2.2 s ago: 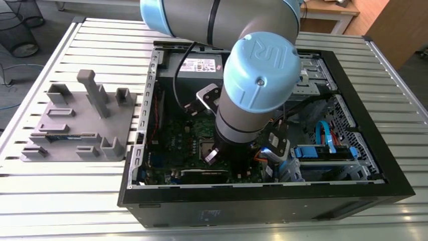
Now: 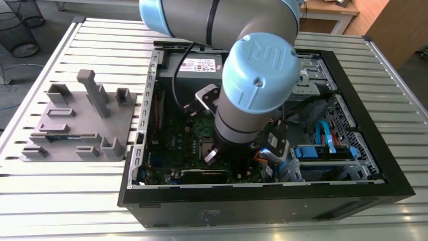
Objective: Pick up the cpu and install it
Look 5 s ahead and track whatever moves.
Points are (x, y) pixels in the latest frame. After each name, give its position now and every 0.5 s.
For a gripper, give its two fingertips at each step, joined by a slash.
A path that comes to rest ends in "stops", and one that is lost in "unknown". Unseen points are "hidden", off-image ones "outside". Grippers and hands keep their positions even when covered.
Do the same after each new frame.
gripper: (227, 158)/(227, 158) (227, 157)/(226, 157) (227, 156)/(227, 156) (227, 154)/(227, 154) (228, 151)/(228, 151) (228, 150)/(228, 150) (227, 150)/(226, 150) (223, 148)/(223, 148) (219, 147)/(219, 147) stops

